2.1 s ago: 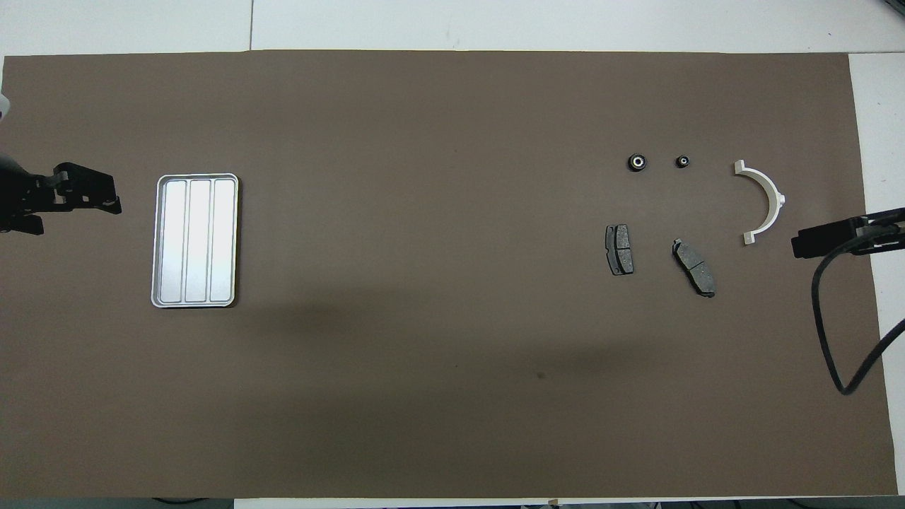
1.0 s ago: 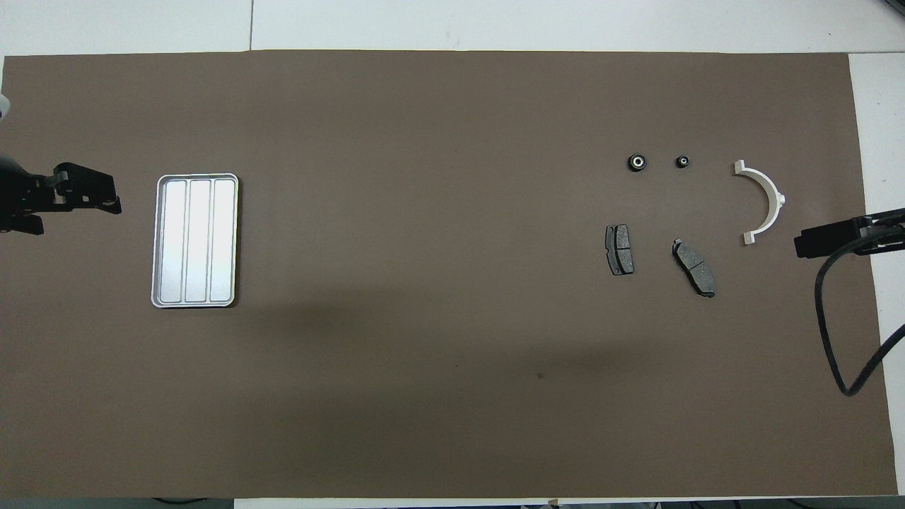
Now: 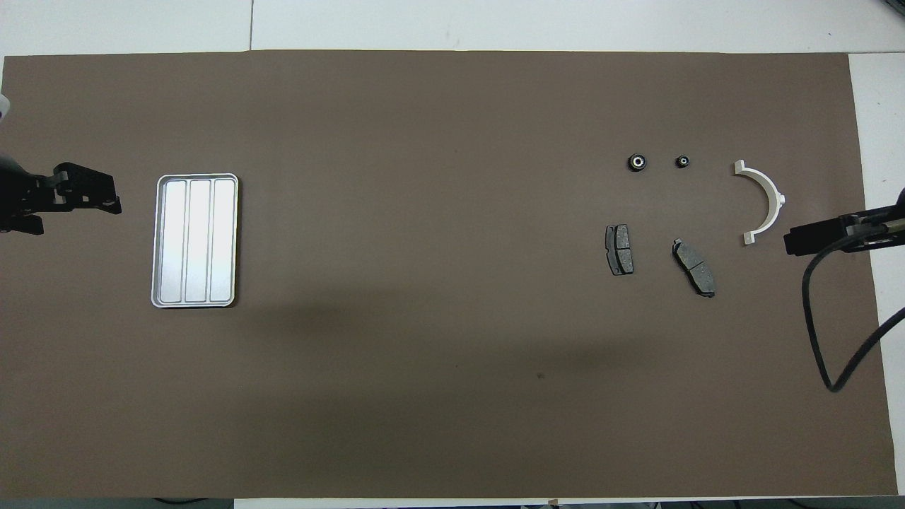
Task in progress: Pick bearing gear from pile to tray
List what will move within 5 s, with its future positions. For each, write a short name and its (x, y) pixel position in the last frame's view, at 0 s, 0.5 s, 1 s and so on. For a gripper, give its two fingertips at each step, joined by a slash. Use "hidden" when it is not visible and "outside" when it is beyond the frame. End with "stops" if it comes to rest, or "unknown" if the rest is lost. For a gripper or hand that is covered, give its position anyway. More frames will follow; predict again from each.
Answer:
robot's right gripper: (874, 233)/(792, 244) (781, 199)/(714, 205) (688, 177)/(636, 179) (665, 164)/(618, 166) (657, 158)/(612, 160) (646, 156)/(628, 156) (643, 161)/(625, 162) (514, 199)/(493, 191) (392, 258)/(375, 247) (384, 263)/(369, 253) (387, 266)/(370, 255)

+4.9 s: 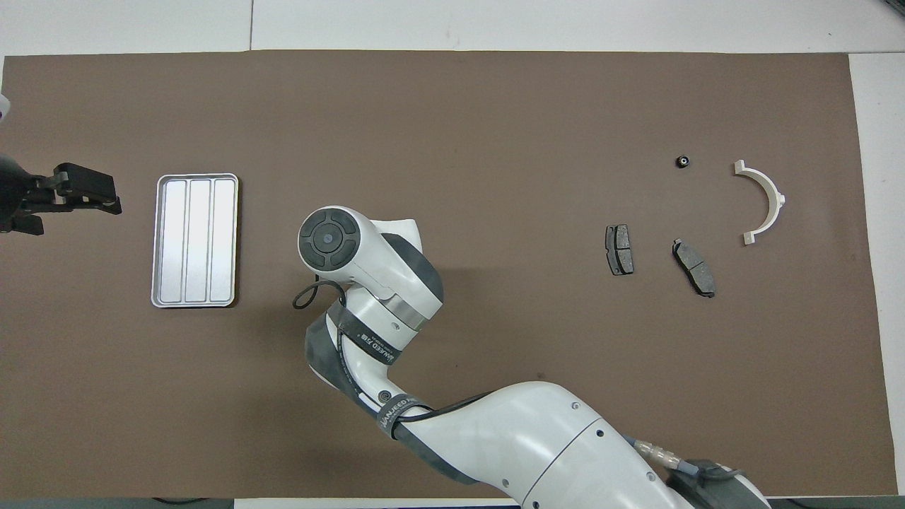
robot's left gripper: (111, 204)/(37, 223) (111, 204)/(37, 224) (111, 205)/(37, 224) (111, 205)/(37, 224) (113, 205)/(39, 224) (175, 203)/(105, 221) (293, 201)/(236, 226) (348, 209)/(300, 233) (382, 238)/(334, 258) (393, 249)/(348, 267) (399, 262)/(358, 277)
robot's right gripper: (385, 266)/(370, 256) (425, 253)/(385, 225) (595, 144)/(533, 134) (721, 114)/(665, 122) (727, 136)/(676, 143) (711, 143)/(662, 149) (702, 154)/(655, 159) (701, 157)/(665, 161) (694, 158)/(668, 161) (687, 159)/(676, 160) (705, 158)/(692, 159)

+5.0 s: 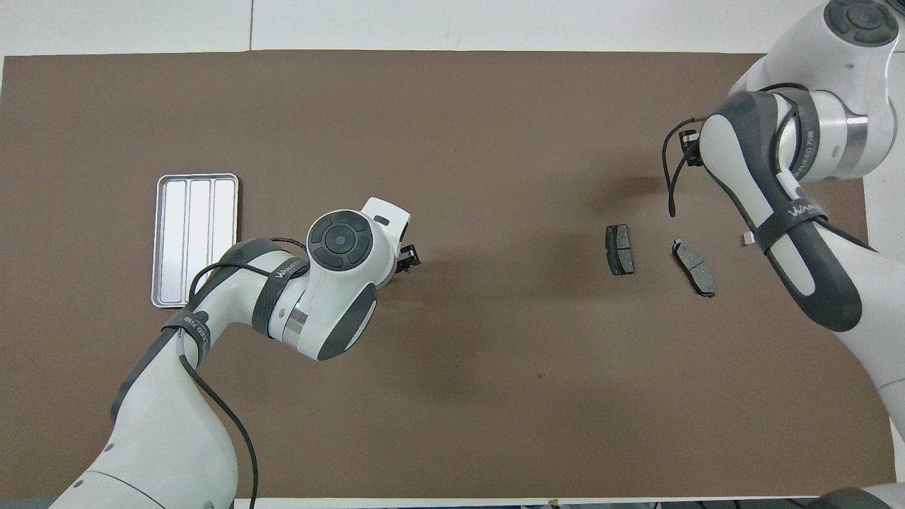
larger black bearing gear: hidden hidden hidden hidden (235, 252) (186, 262) (194, 269) stops
robot's left gripper: (400, 262)/(358, 277) (391, 255)/(353, 270) (386, 257)/(361, 267) (363, 256)/(347, 263) (227, 239)/(208, 242) (190, 255)/(172, 256) (200, 262)/(182, 264) (210, 263)/(170, 268) (222, 240)/(171, 247) (240, 232)/(189, 241) (314, 237)/(265, 253)
robot's right gripper: (703, 158)/(690, 159) (664, 179)/(648, 178) (623, 194)/(605, 192) (626, 196)/(608, 194) (600, 208)/(583, 204) (440, 270)/(425, 262) (402, 274)/(391, 267) (393, 259)/(382, 252) (395, 260)/(384, 254) (446, 231)/(404, 206) (603, 147)/(538, 139)

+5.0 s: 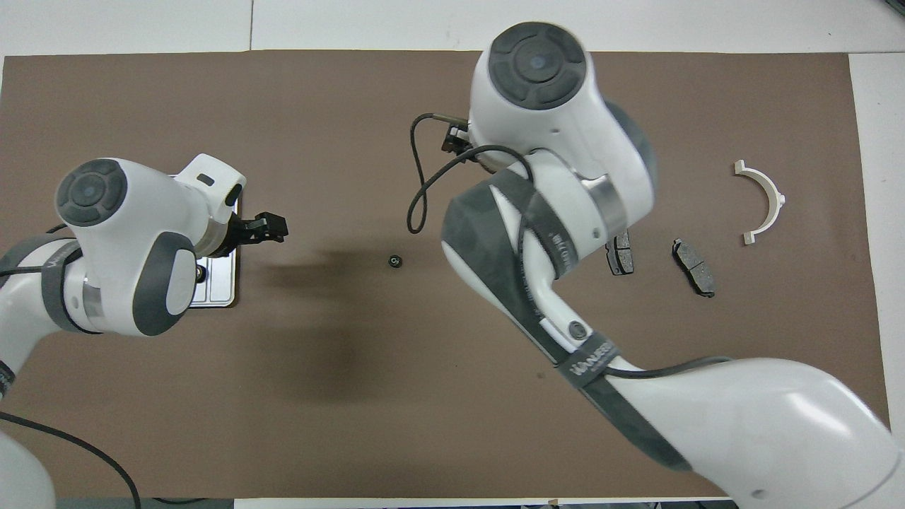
smaller black bearing gear: (394, 262) (394, 262) hidden hidden hidden hidden hidden (198, 216) (196, 220) (194, 224) (195, 228)
robot's left gripper: (303, 236)/(254, 251) (394, 242)/(353, 260) (394, 235)/(363, 250) (403, 242)/(376, 256) (402, 247)/(380, 258) (395, 250)/(381, 257) (380, 245)/(370, 251) (253, 209)/(240, 213) (199, 207)/(187, 210) (198, 220)/(185, 223) (202, 217)/(177, 223)
robot's right gripper: (585, 152)/(521, 141) (724, 129)/(656, 135) (800, 113)/(730, 129) (874, 160)/(791, 173) (861, 203)/(783, 214) (872, 211)/(793, 222) (875, 223)/(796, 233) stops

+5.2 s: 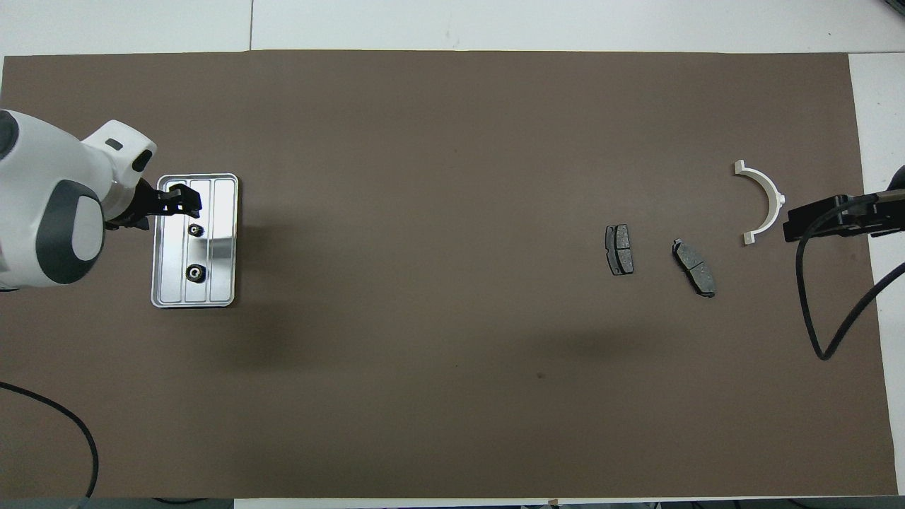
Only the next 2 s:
robot's left gripper: (195, 212)/(155, 221) (131, 215)/(63, 230) (112, 240)/(38, 256) (119, 238)/(45, 252) (121, 230)/(47, 243)

